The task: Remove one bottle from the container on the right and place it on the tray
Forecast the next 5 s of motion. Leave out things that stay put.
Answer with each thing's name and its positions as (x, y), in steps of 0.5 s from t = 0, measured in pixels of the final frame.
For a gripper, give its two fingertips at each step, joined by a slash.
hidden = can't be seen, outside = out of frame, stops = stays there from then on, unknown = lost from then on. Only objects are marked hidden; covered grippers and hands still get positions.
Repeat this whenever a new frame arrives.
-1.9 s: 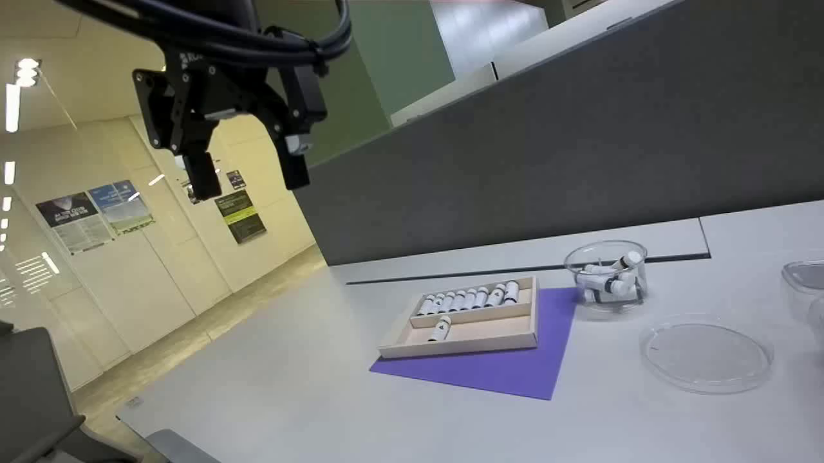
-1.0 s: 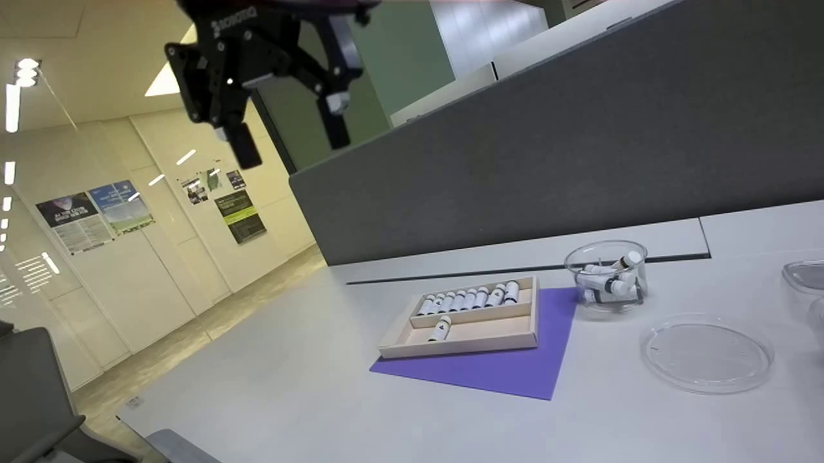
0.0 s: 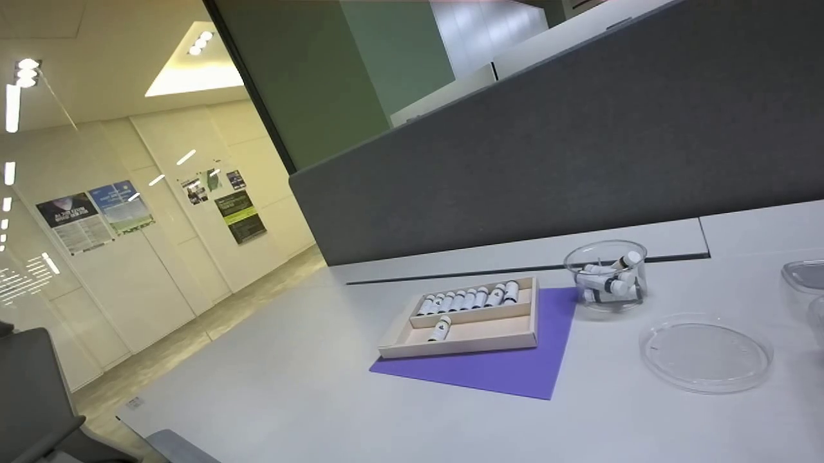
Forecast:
gripper: outside outside outside (705, 97)/(592, 122) outside/(749, 160) outside/(821, 137) outside/(816, 138) outside outside outside outside

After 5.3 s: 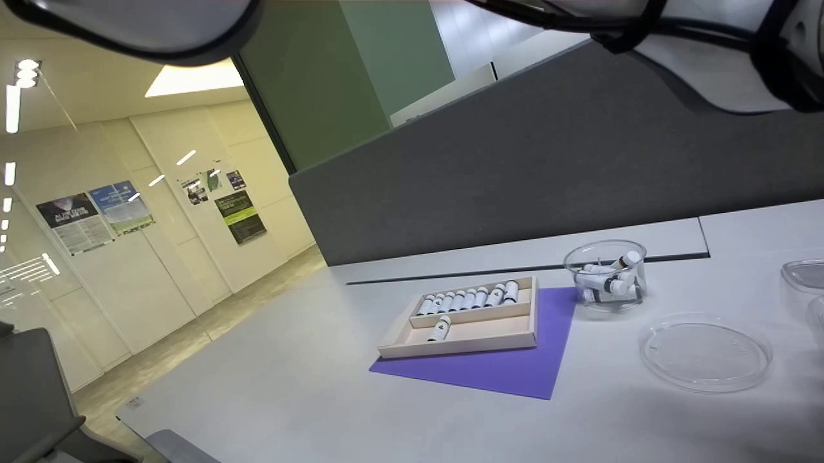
small white bottle with dark cap: hidden hidden hidden hidden hidden hidden hidden hidden (704, 297) (637, 306) (545, 319)
gripper: outside outside outside outside outside outside outside outside (767, 303)/(743, 307) (625, 321)/(607, 324) (557, 328)/(542, 329)

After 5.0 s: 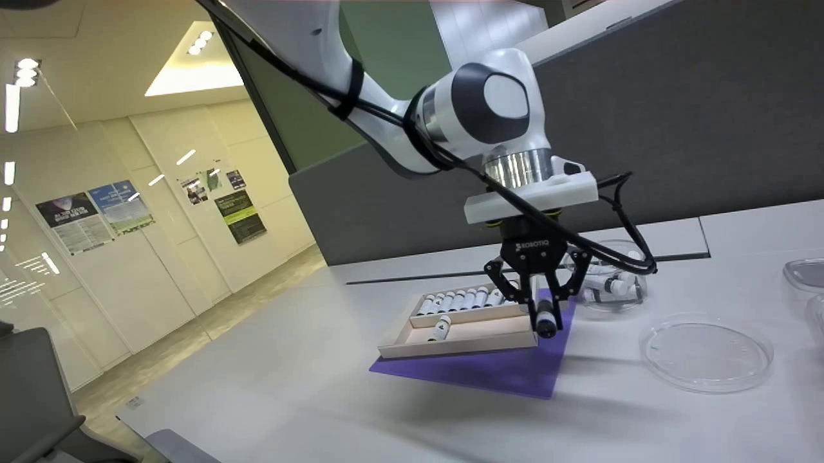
small white bottle with dark cap: (545, 319) (541, 324) (541, 324) (519, 317) (498, 310) (494, 309) (491, 310) (488, 314) (486, 317) stops
gripper: (557, 328)/(542, 329) (552, 333)/(537, 334) (552, 333)/(537, 334) (529, 332)/(515, 332) (509, 323)/(497, 324) (503, 319)/(492, 320) (501, 322)/(490, 322) (511, 320)/(479, 321) (522, 303)/(471, 306) (505, 302)/(479, 303) (488, 289)/(488, 289)

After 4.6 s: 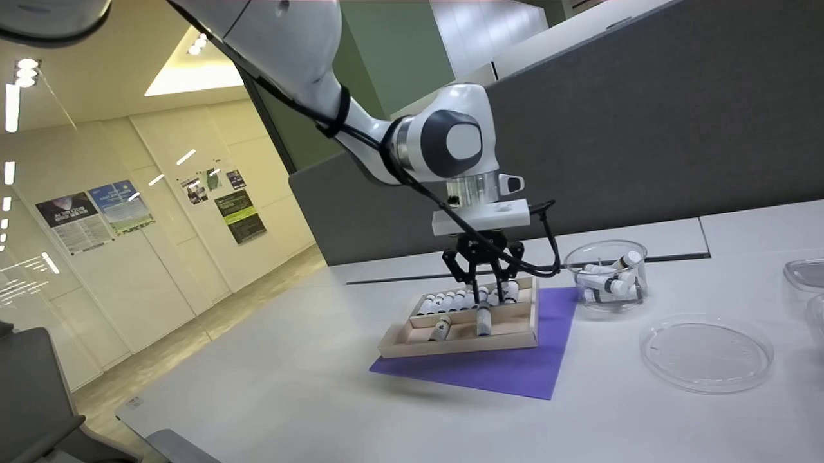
small white bottle with dark cap: (484, 320) (484, 320) (483, 320) (481, 324) (480, 328) (481, 328) (483, 328) (484, 328) (483, 331) (484, 345) (484, 349)
wooden tray with small bottles: (465, 318) (465, 318) (465, 318) (466, 323) (467, 327) (467, 327) (467, 327) (467, 327) (467, 329) (465, 336) (465, 337)
gripper: (500, 300)/(480, 301) (487, 289)/(487, 289) (481, 298)/(481, 298) (474, 302)/(474, 302) (477, 301)/(477, 301) (478, 301)/(478, 301) (482, 303)/(482, 303) (490, 304)/(490, 304) (489, 307)/(489, 307) (489, 317)/(489, 317) (517, 293)/(517, 293)

